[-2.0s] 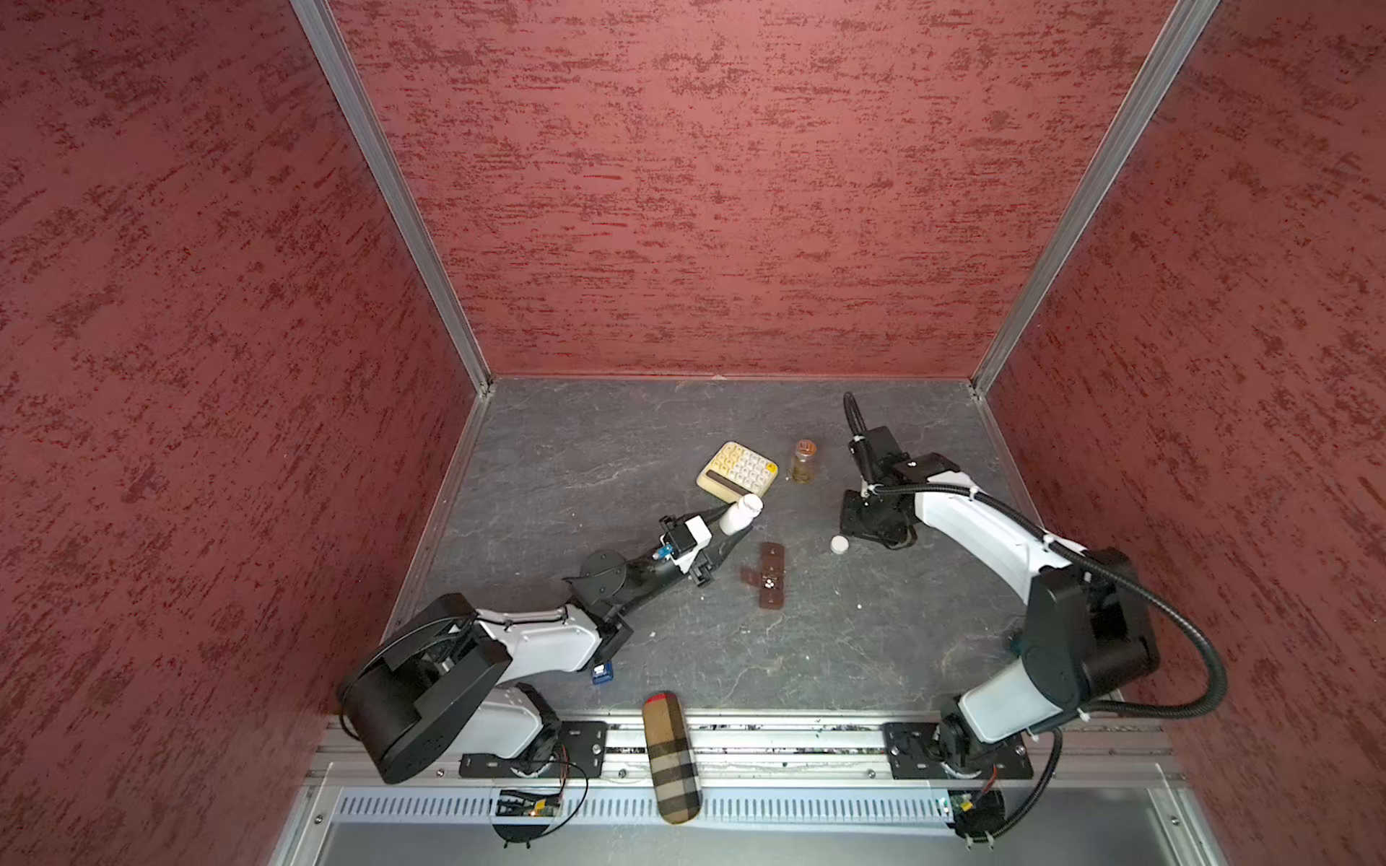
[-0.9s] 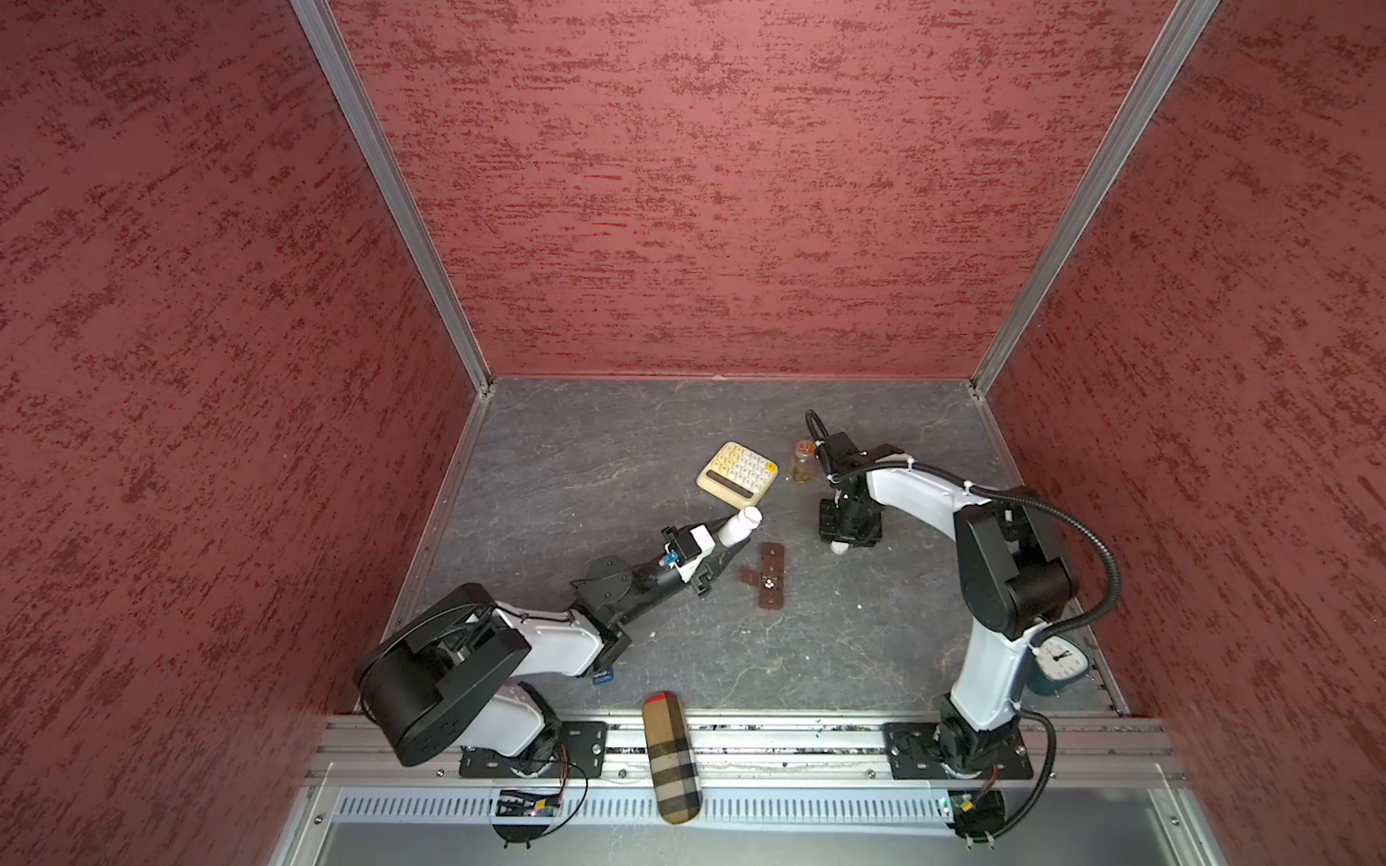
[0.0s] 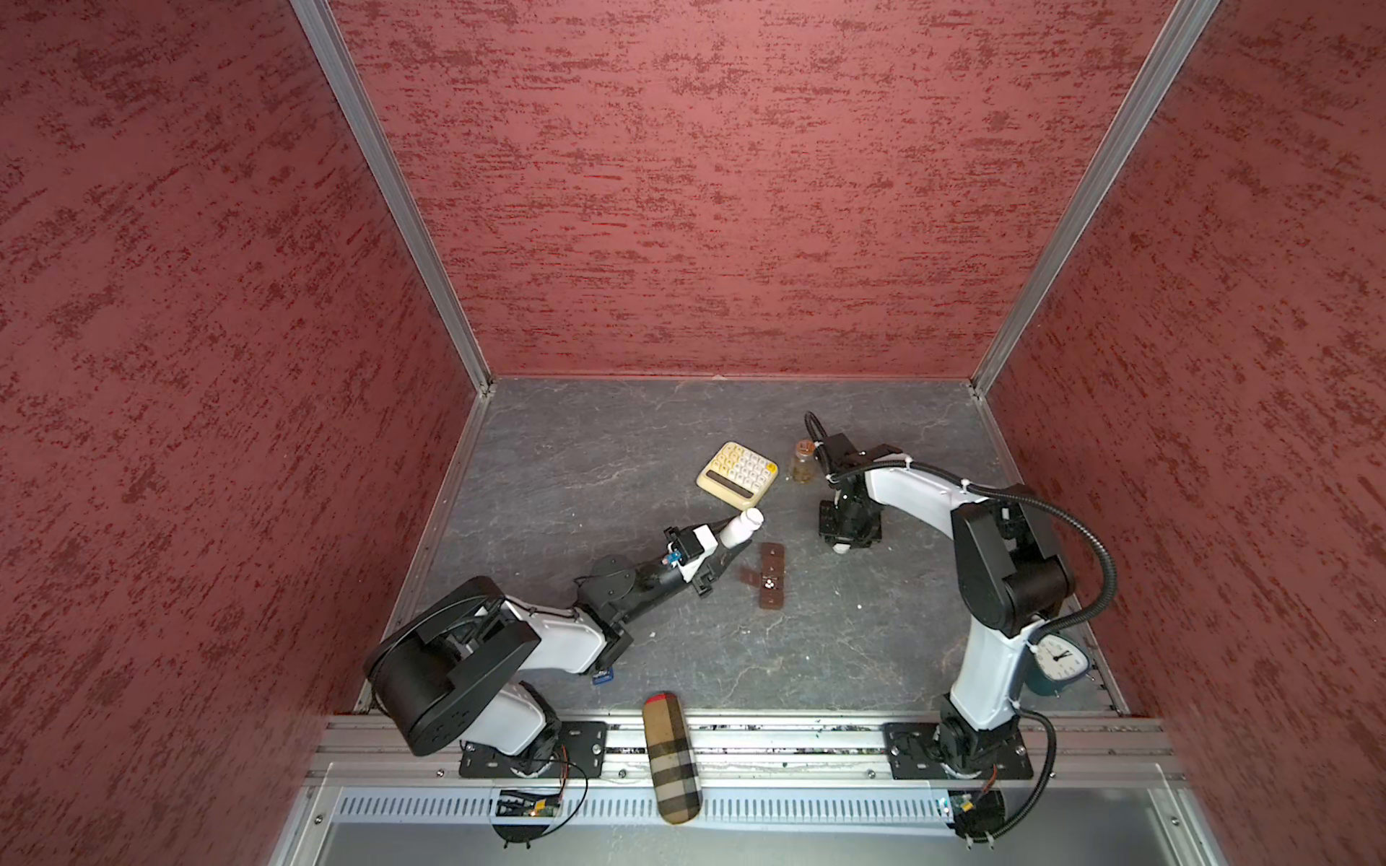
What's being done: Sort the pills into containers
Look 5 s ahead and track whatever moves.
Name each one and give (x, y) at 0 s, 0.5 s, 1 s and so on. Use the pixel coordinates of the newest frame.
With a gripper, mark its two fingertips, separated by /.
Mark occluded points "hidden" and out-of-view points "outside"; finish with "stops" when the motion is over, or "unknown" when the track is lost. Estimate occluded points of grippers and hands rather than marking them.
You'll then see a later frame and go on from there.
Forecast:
white pill bottle: (741, 526) (769, 509) (784, 500) (787, 505) (788, 511) (790, 517) stops
white bottle cap: (840, 546) (840, 470) (825, 476) (816, 492) (810, 502) (810, 509) stops
robot's left gripper: (737, 520)/(748, 538) (765, 501)/(776, 519) (782, 494)/(792, 511) (784, 498)/(794, 516) (790, 502)/(799, 521) stops
robot's right gripper: (835, 543)/(851, 545) (840, 461)/(856, 463) (822, 471)/(836, 472) (813, 489)/(826, 490) (808, 499)/(822, 500) (806, 502)/(819, 503) (804, 511)/(817, 511) (804, 510)/(819, 512) stops

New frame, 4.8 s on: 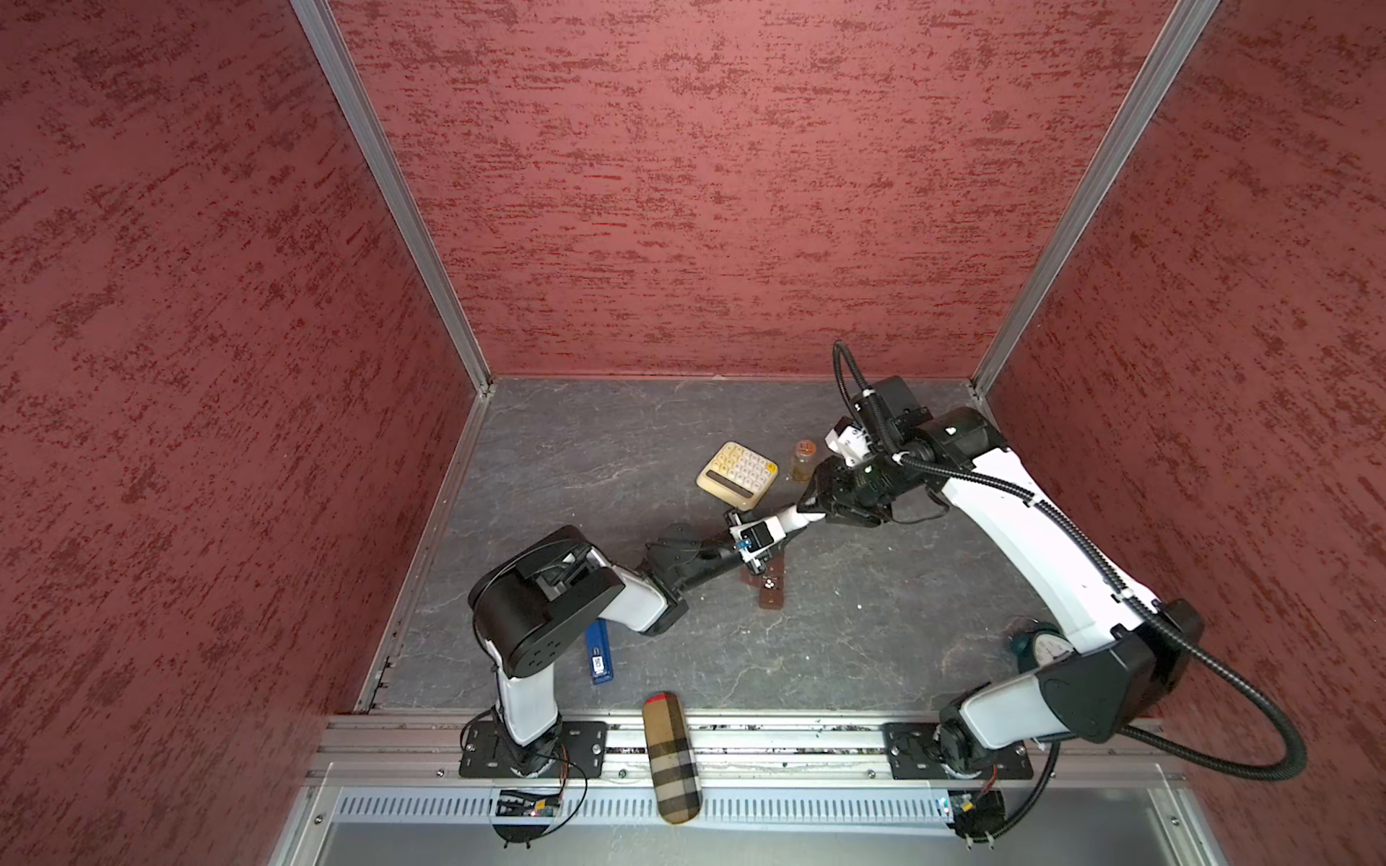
robot's right gripper: (799, 509)/(825, 518) (794, 495)/(820, 502) (799, 494)/(823, 498) (802, 502)/(825, 505) (801, 507)/(830, 509) (799, 483)/(830, 485) (797, 483)/(828, 485) (792, 486)/(820, 488) (790, 493)/(813, 494) (798, 490)/(827, 492) (787, 474)/(815, 475)

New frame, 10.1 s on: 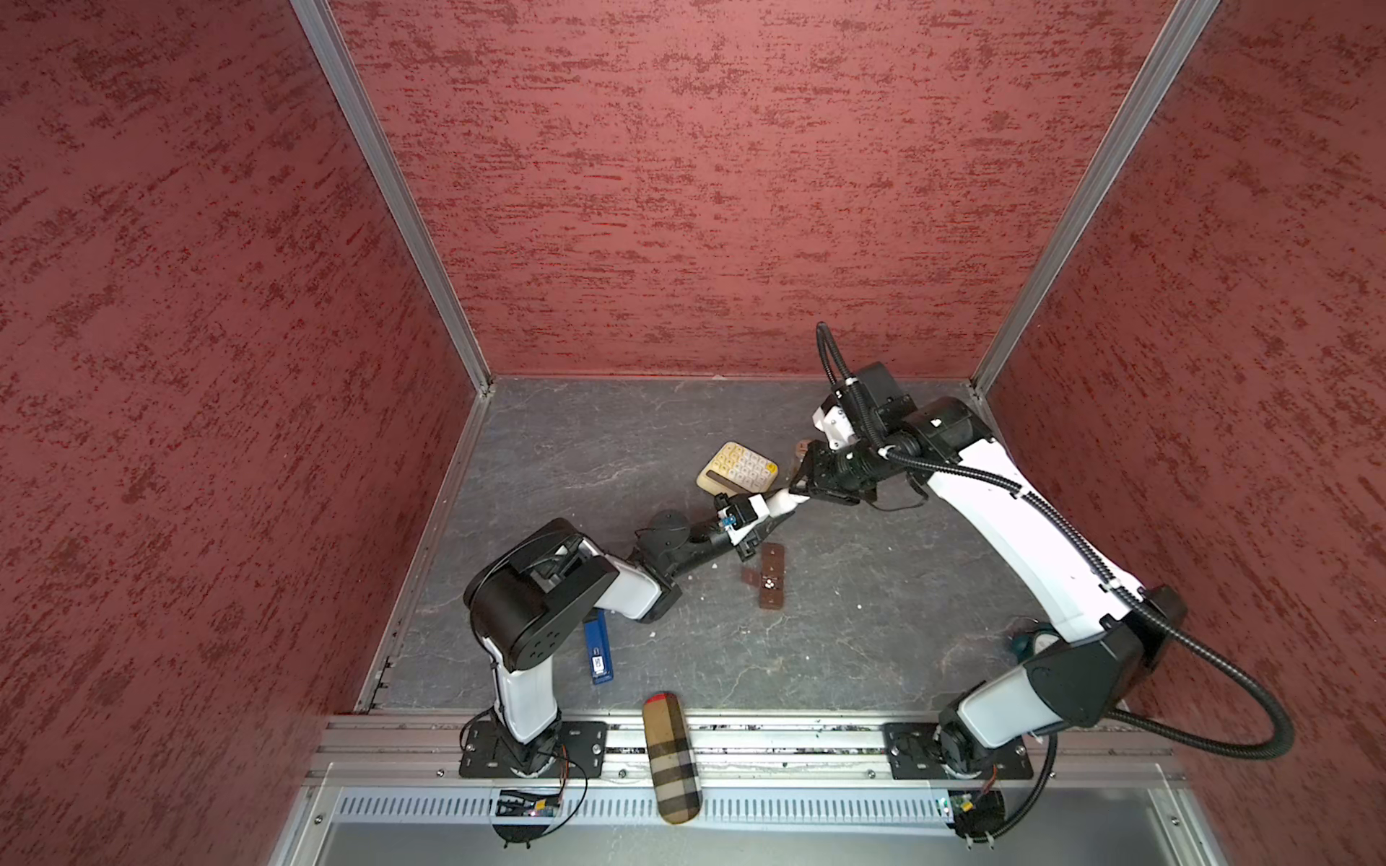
white pill bottle: (786, 500) (788, 500) (815, 488) (845, 474) (843, 485) (845, 488) (846, 484) stops
white bottle cap: (801, 494) (803, 494) hidden hidden hidden hidden hidden (849, 465) (849, 465) hidden (849, 465)
robot's left gripper: (782, 491)/(792, 509) (776, 480)/(798, 519) (765, 484)/(794, 531) (743, 493)/(775, 535) (716, 496)/(751, 529) (702, 504)/(738, 531) (700, 507)/(736, 534) (694, 514)/(729, 537) (687, 538)/(716, 554) (718, 574)/(728, 577) (731, 581)/(738, 581)
robot's right gripper: (792, 490)/(807, 494) (797, 489)/(812, 493) (820, 474)/(837, 476) (845, 462)/(862, 464) (846, 476)/(861, 478) (846, 478)/(861, 480) (847, 467)/(861, 469) (838, 462)/(862, 466) (856, 440)/(876, 444) (824, 561)/(833, 564) (808, 569)/(815, 572)

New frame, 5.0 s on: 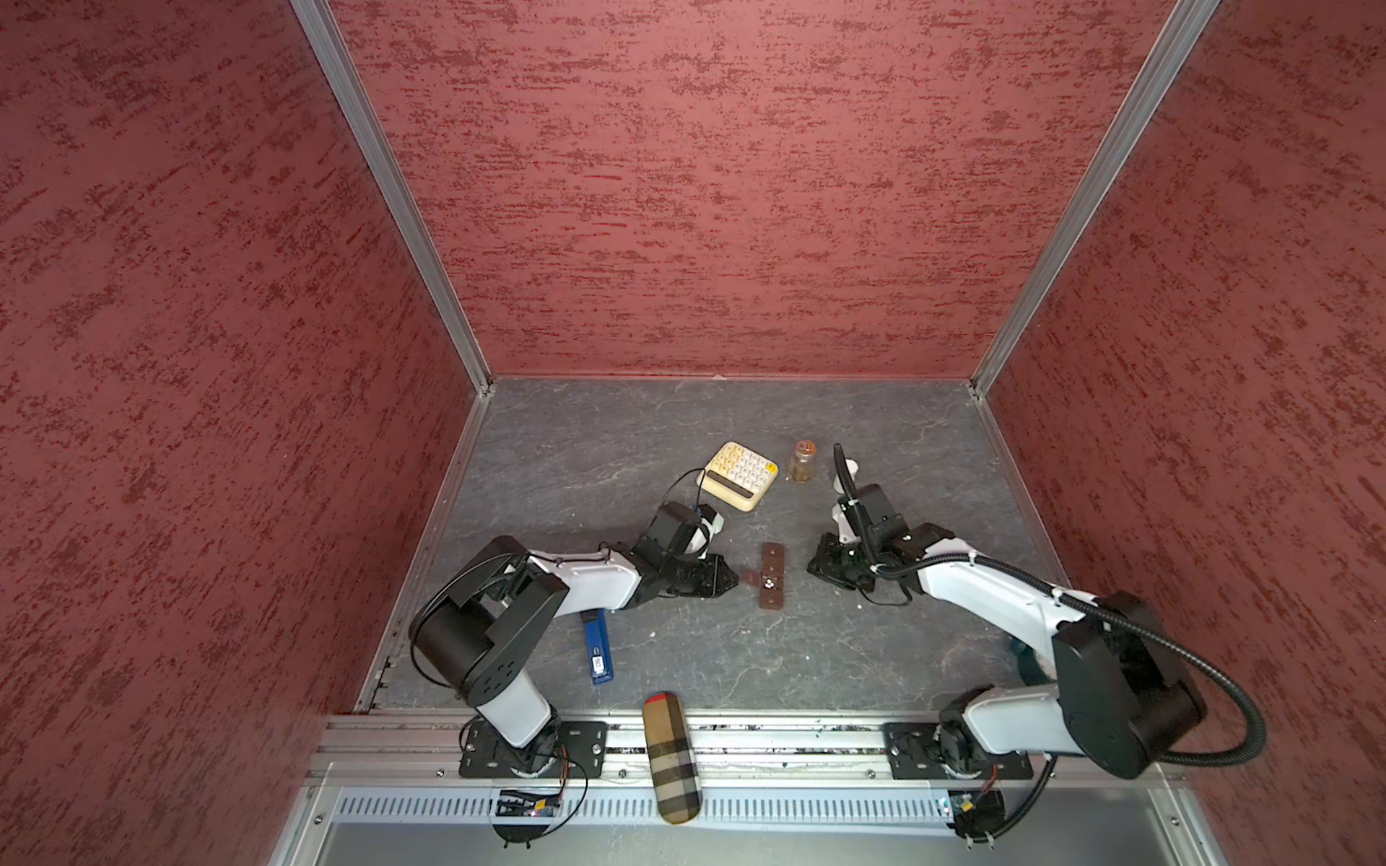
robot's left gripper: (731, 581)/(738, 581) (745, 577)/(755, 578) (754, 576)/(765, 577) (760, 580)/(770, 581) (762, 582)/(770, 583) (764, 581)/(770, 581) (765, 579)/(769, 579) (760, 567)/(769, 568) (674, 498)/(692, 498) (556, 501)/(607, 491) (504, 506)/(561, 487)
robot's right gripper: (808, 569)/(815, 572) (791, 566)/(807, 574) (774, 566)/(792, 578) (774, 575)/(788, 584) (775, 581)/(782, 584) (775, 582)/(781, 585) (775, 584)/(780, 586) (781, 551)/(793, 554) (842, 501)/(859, 507) (913, 480)/(941, 492) (930, 495)/(969, 508)

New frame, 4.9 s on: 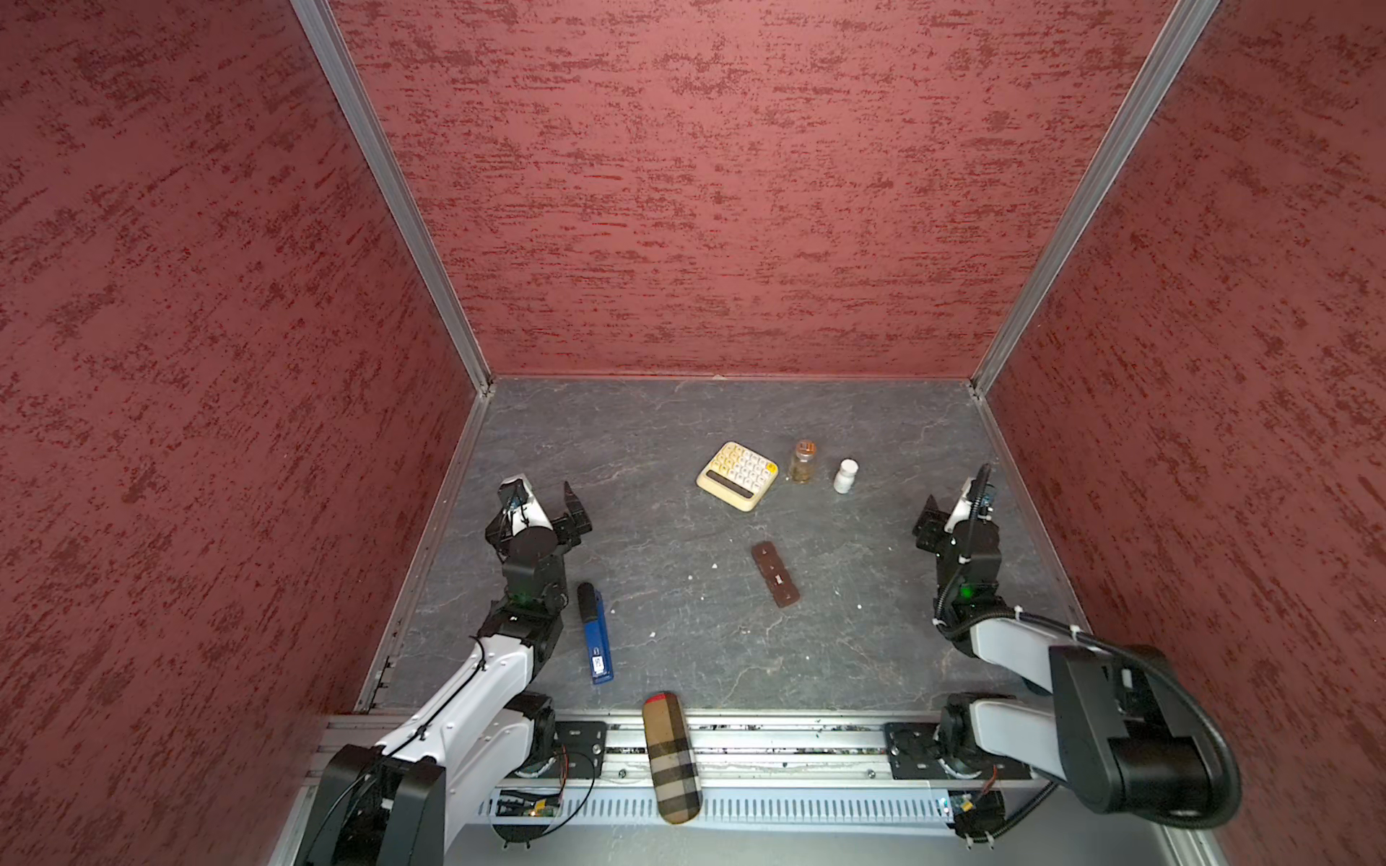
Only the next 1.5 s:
robot's left gripper: (508, 504)/(564, 486) (510, 513)/(566, 502) (542, 496)/(596, 496) (539, 476)/(590, 474)

